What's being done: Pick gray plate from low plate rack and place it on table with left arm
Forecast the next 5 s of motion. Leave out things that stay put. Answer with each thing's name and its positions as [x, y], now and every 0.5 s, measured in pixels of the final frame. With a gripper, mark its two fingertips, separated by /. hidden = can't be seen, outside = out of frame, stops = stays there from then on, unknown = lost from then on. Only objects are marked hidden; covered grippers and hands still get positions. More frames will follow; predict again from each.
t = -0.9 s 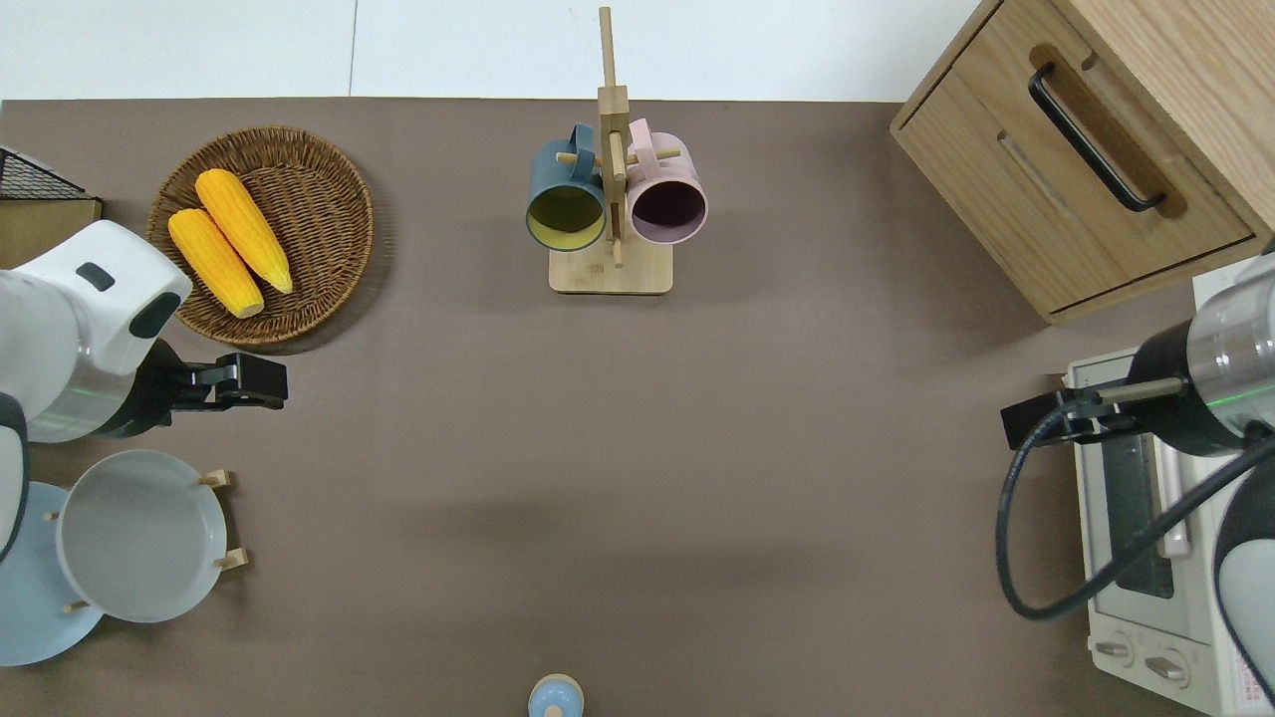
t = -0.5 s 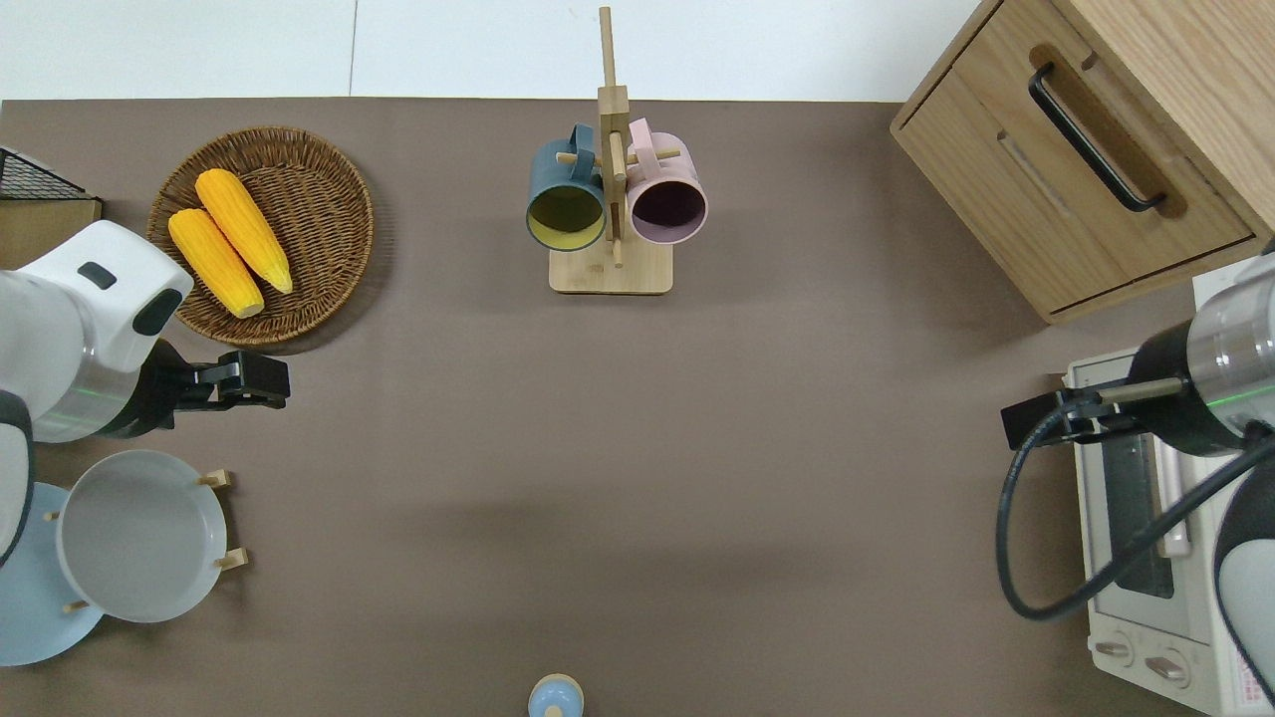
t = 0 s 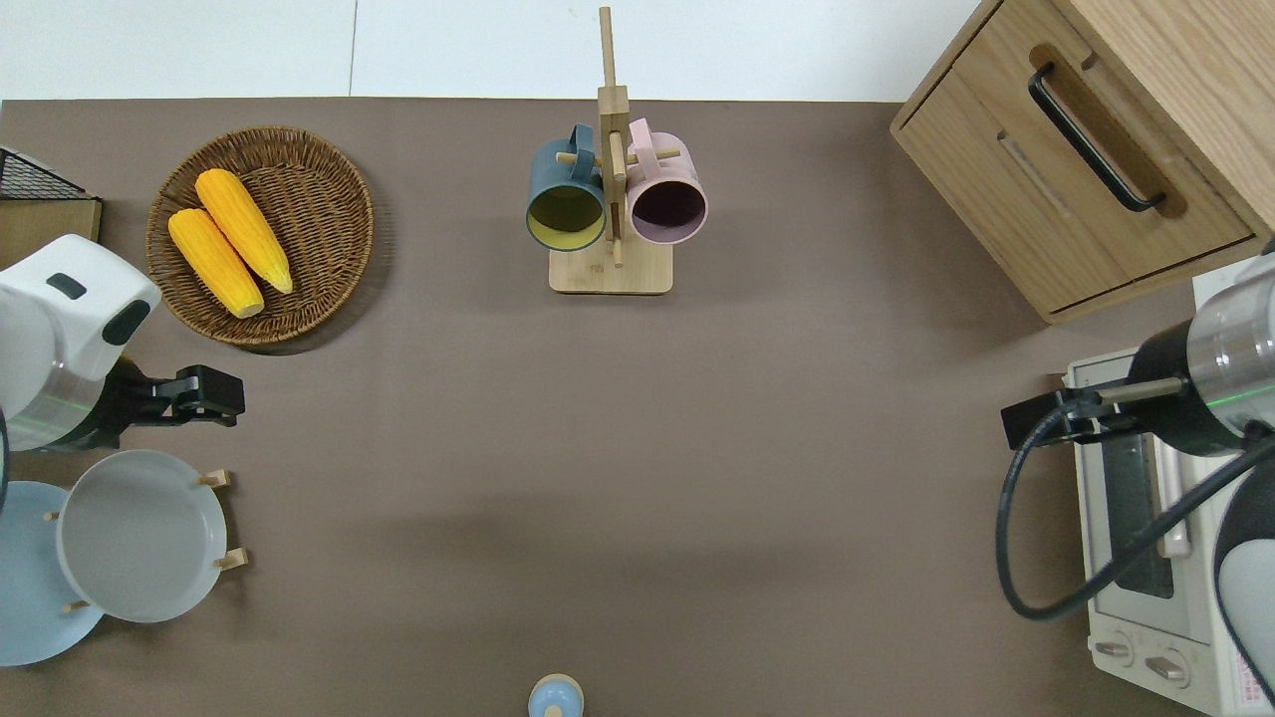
gray plate: [141, 536] [141, 536] [141, 536] [146, 536] [141, 534] [125, 532] [235, 510] [319, 502] [375, 502] [429, 502] [432, 482]
robot's left gripper: [231, 417]/[123, 438] [158, 461]/[39, 468] [122, 499]/[7, 505] [126, 512]/[57, 514] [100, 509]/[83, 509] [79, 503]/[61, 503] [180, 489]/[164, 491] [317, 479]/[303, 482] [384, 479]/[373, 481] [396, 475]/[336, 485] [383, 459]/[305, 476]

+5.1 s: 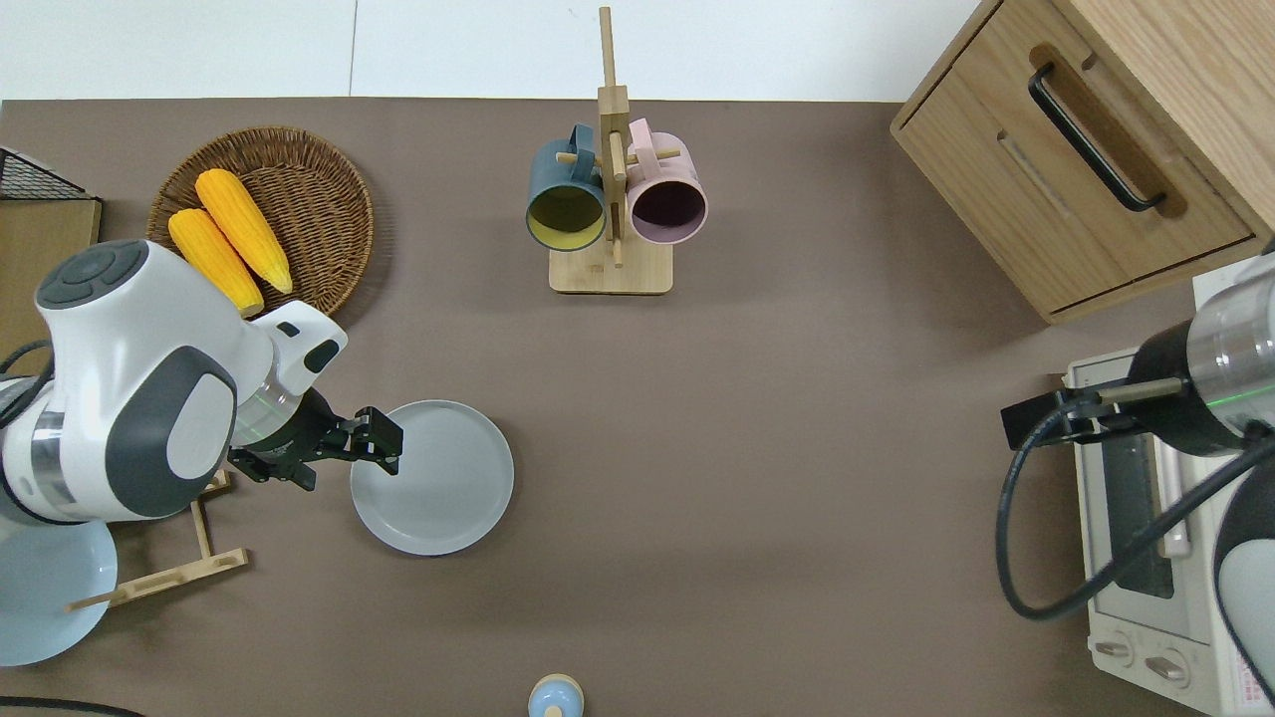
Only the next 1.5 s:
robot's left gripper: [366, 447]/[287, 465] [283, 395]/[194, 416] [232, 378]/[131, 400] [216, 373]/[111, 394]

